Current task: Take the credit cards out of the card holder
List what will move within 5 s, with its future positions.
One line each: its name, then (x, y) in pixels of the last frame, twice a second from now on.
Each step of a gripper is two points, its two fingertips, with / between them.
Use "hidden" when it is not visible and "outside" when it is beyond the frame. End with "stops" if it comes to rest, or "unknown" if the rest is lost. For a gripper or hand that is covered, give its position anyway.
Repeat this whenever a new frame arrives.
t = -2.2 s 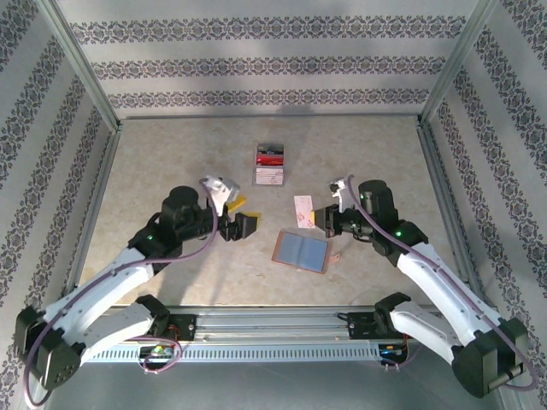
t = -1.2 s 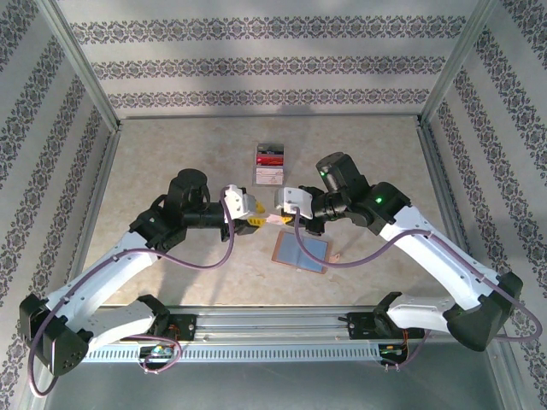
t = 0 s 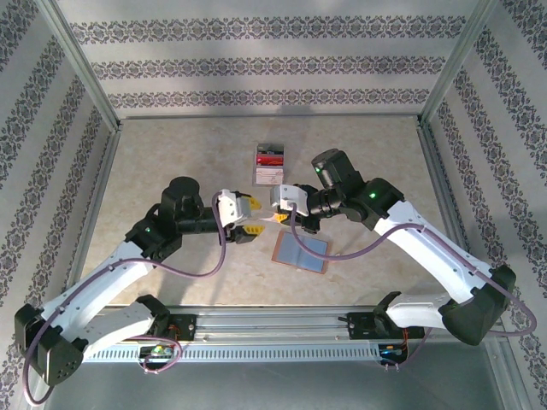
pale pink credit card: (271, 219) (279, 205) (273, 180) (269, 175) stops
robot's left gripper: (261, 208)/(264, 228) (229, 196)/(248, 228) (196, 206)/(224, 229) (188, 213)/(218, 231) (190, 218)/(219, 235) stops
robot's right gripper: (277, 217)/(277, 217) (287, 206)/(287, 206) (281, 184)/(281, 184) (274, 167)/(274, 167) (270, 170)/(270, 170) stops

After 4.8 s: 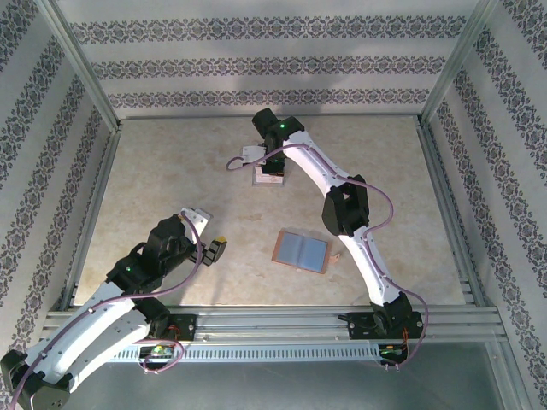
robot's left gripper: (193, 220)/(221, 238) (194, 221)/(222, 238) (195, 215)/(223, 232) (182, 205)/(214, 214) (155, 200)/(190, 202) (145, 205)/(180, 203) (144, 203)/(177, 200) (146, 205)/(178, 202) (161, 202)/(191, 204) (171, 196)/(199, 200) (164, 186)/(193, 187)
robot's right gripper: (270, 170)/(270, 169) (271, 170)/(271, 166) (277, 163)/(279, 155) (308, 177)/(319, 164) (355, 197)/(386, 192) (363, 203)/(394, 205) (357, 191)/(386, 192) (350, 188)/(377, 187) (354, 187)/(382, 187) stops

